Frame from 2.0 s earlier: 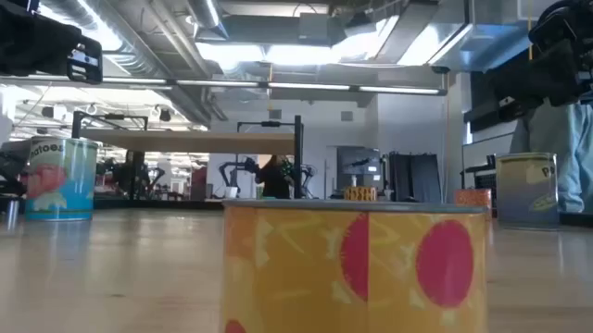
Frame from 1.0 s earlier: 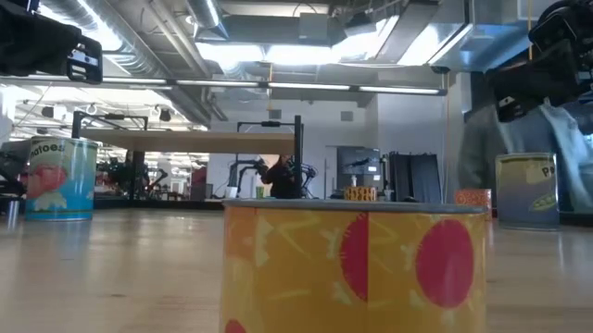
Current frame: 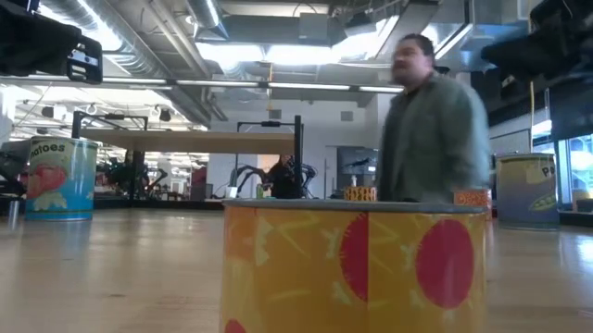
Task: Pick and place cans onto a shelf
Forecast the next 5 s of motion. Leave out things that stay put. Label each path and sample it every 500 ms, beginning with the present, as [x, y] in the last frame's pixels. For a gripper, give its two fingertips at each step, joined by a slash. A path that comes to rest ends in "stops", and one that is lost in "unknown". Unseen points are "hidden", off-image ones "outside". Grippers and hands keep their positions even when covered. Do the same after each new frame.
purple and yellow peas can: [527, 191] [527, 191] [527, 191] [527, 191] [527, 191] [527, 191] [527, 191] [527, 191] [528, 191] [525, 187] [511, 167]
robot's left gripper: [72, 32]/[72, 32] [72, 32]/[72, 32] [96, 14]/[96, 14] outside outside outside outside stops
robot's right gripper: [481, 53]/[479, 54] [467, 46]/[467, 46] [488, 9]/[488, 9] [534, 5]/[534, 5] [550, 8]/[548, 19] [523, 85]/[528, 90] [512, 142]/[516, 144] [508, 150]/[513, 150] [506, 150]/[512, 151] [519, 166]/[523, 166] [515, 164]/[515, 164]

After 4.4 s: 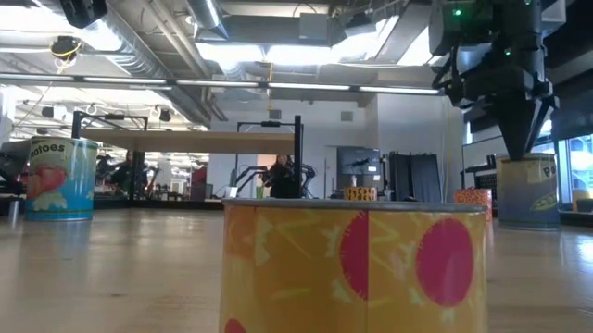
purple and yellow peas can: [528, 191] [514, 171] [500, 151] [451, 123] [377, 90] [322, 86] [296, 126] [270, 166] [256, 182] [251, 181] [251, 181]
robot's right gripper: [519, 166]/[524, 166] [517, 167]/[517, 167] [492, 131]/[492, 131] [460, 70]/[460, 70] [377, 38]/[377, 38] [316, 50]/[316, 50] [272, 95]/[272, 95] [263, 151]/[263, 151] [251, 151]/[251, 151] [248, 138]/[248, 139] [268, 28]/[268, 29]

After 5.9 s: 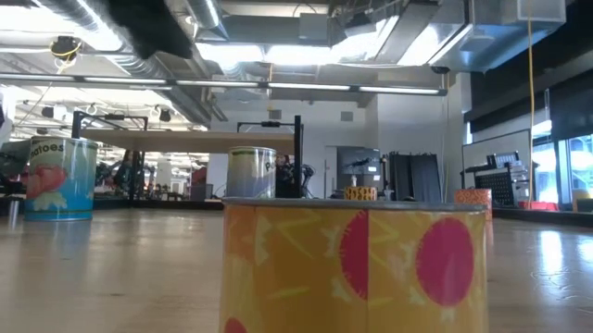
robot's left gripper: [194, 55]/[193, 48] [242, 107]/[240, 106] [247, 146]/[244, 147] [254, 120]/[252, 120] [252, 134]/[250, 134] [259, 139]/[257, 139] [256, 137]/[255, 137] [256, 143]/[255, 142] [259, 145]/[258, 145] [254, 153]/[253, 153] [253, 153]/[253, 153]

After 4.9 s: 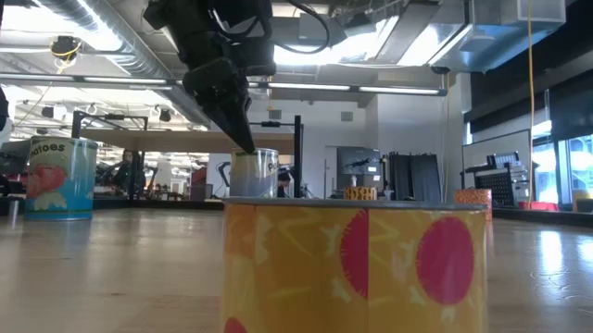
purple and yellow peas can: [254, 182] [251, 183] [244, 170] [243, 111] [220, 58] [187, 67] [164, 90] [157, 101] [154, 108] [151, 115] [151, 115]
robot's left gripper: [253, 153]/[253, 153] [253, 153]/[253, 153] [243, 146]/[243, 146] [247, 82]/[247, 82] [231, 19]/[231, 19] [202, 45]/[202, 45] [176, 69]/[176, 69] [173, 105]/[173, 105] stops

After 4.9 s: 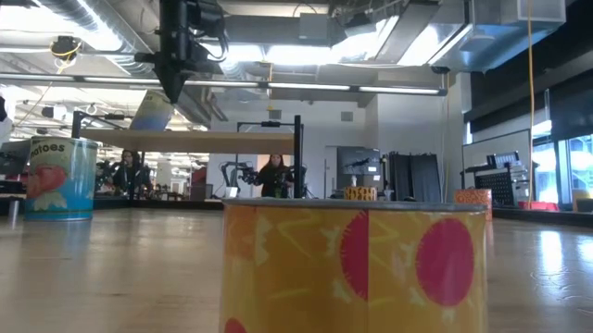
robot's left gripper: [174, 104]/[174, 104] [173, 100]/[173, 100] [171, 100]/[174, 101] [189, 81]/[193, 81] [182, 98]/[182, 98] [172, 104]/[172, 104] [166, 106]/[166, 106] [162, 106]/[162, 106] [180, 98]/[180, 98] [185, 36]/[185, 36] outside

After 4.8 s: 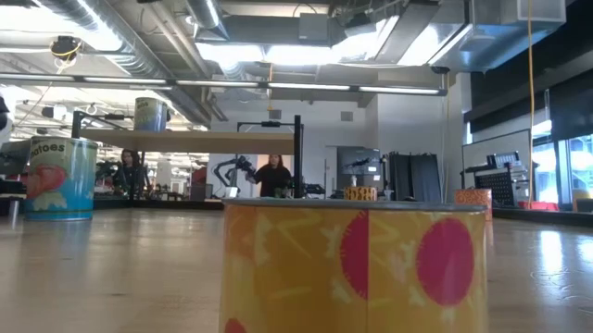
blue tomatoes can: [61, 179] [61, 179] [61, 179] [61, 179] [61, 179] [61, 179] [62, 179] [63, 179] [65, 179] [70, 162] [106, 99]
robot's left gripper: outside [120, 11]/[120, 3] [82, 89]/[89, 85] [87, 112]/[92, 109] [74, 131]/[79, 130] [88, 135]/[93, 133] [88, 144]/[92, 143] [86, 148]/[91, 147] [78, 147]/[78, 147] [79, 129]/[79, 129] [101, 61]/[101, 61]

